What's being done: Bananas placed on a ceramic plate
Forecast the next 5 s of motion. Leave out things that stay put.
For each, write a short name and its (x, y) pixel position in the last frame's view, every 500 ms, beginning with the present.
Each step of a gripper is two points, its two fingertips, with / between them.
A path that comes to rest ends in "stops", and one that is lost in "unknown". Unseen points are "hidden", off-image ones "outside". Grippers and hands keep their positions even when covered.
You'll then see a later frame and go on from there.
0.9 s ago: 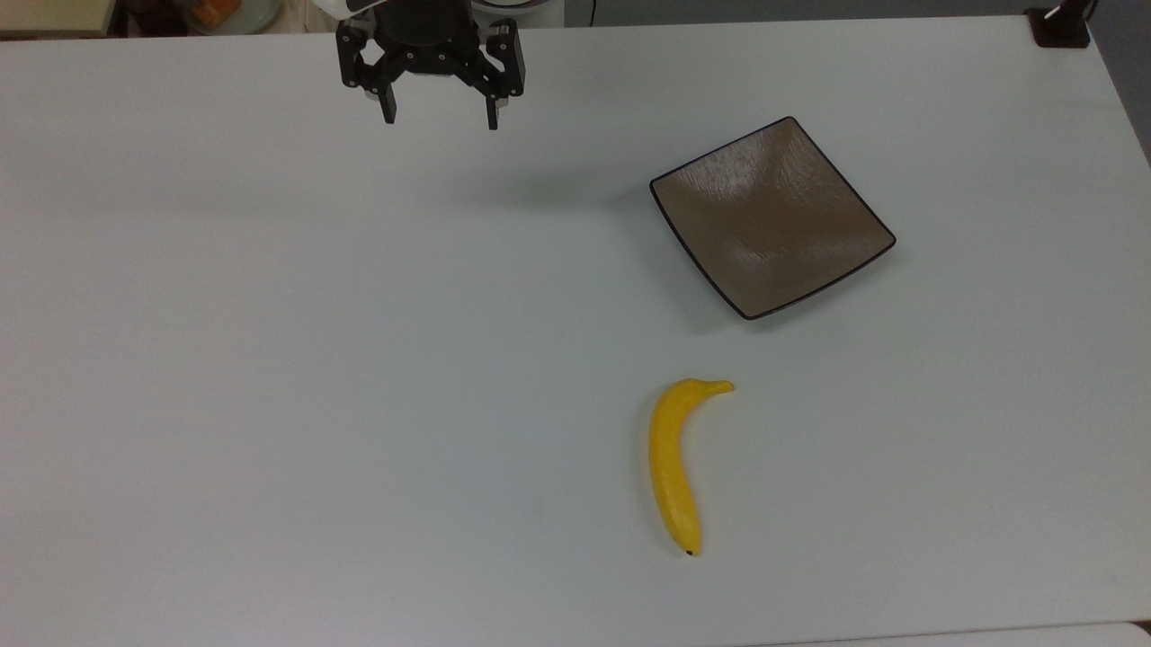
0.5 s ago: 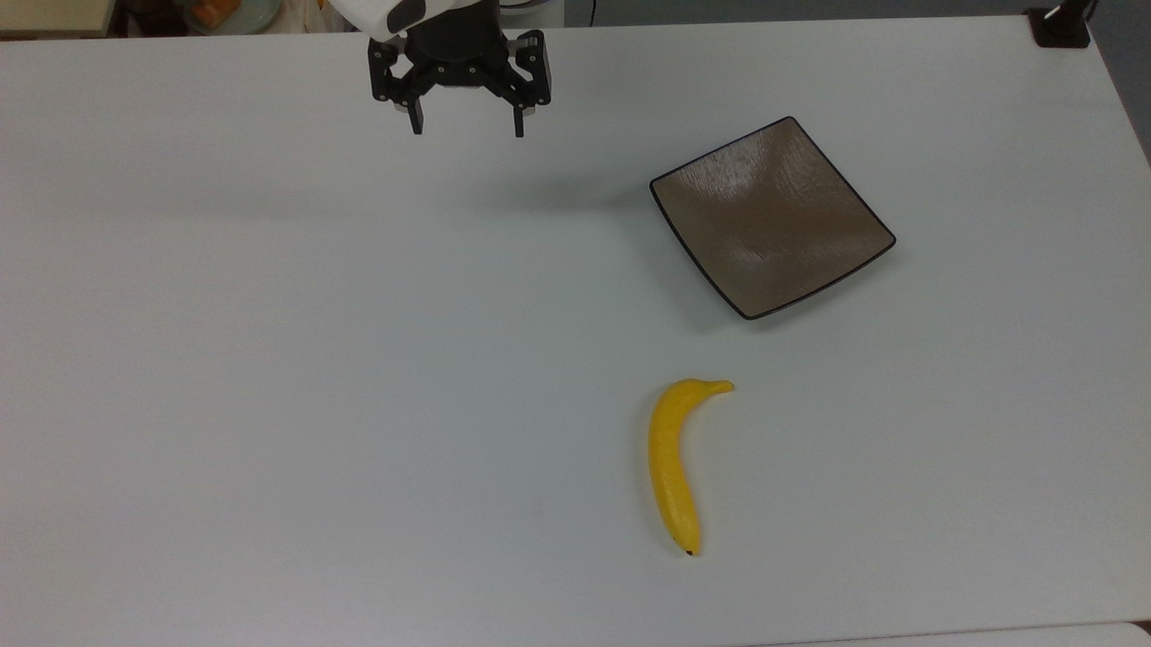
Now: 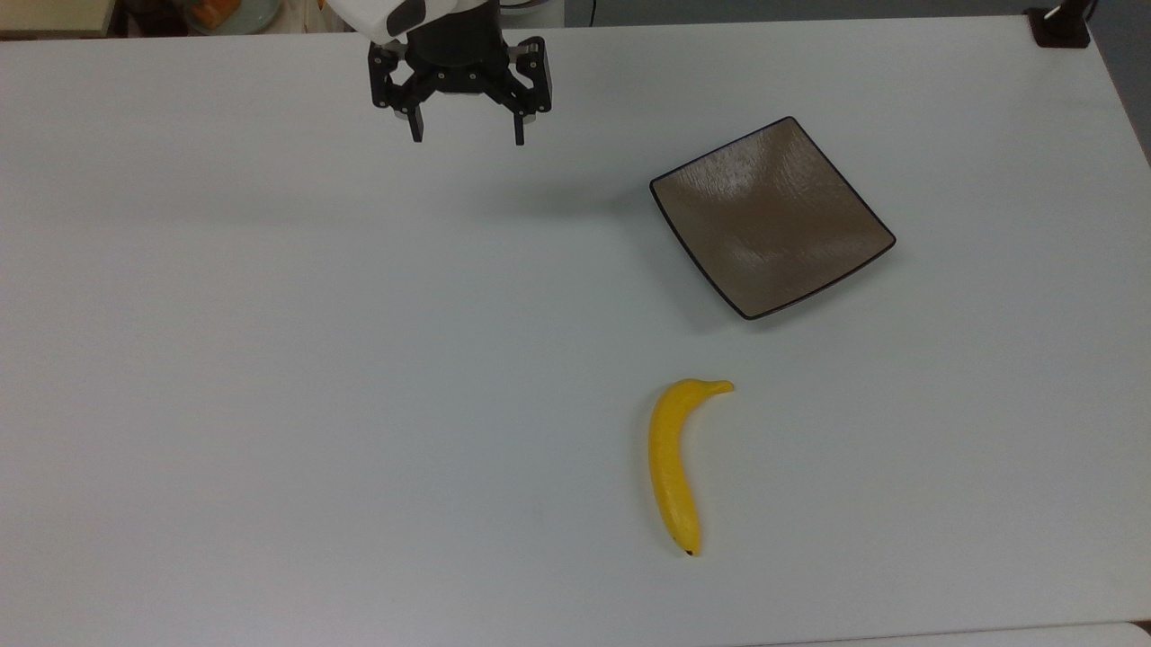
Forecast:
yellow banana: (674, 457) (674, 457) (674, 457) (674, 457) (675, 457) (680, 462) (685, 474) (691, 412) (719, 289) (757, 208) (766, 206)
black robot gripper: (417, 140)/(520, 144) (463, 212)/(562, 219) (539, 306)/(635, 320) (601, 373)/(697, 394) (624, 442)/(711, 466) (648, 464)/(702, 478) (655, 468)/(694, 476) (660, 408)/(699, 415) (688, 289)/(726, 292) (725, 208)/(768, 208) (729, 178)/(804, 180)

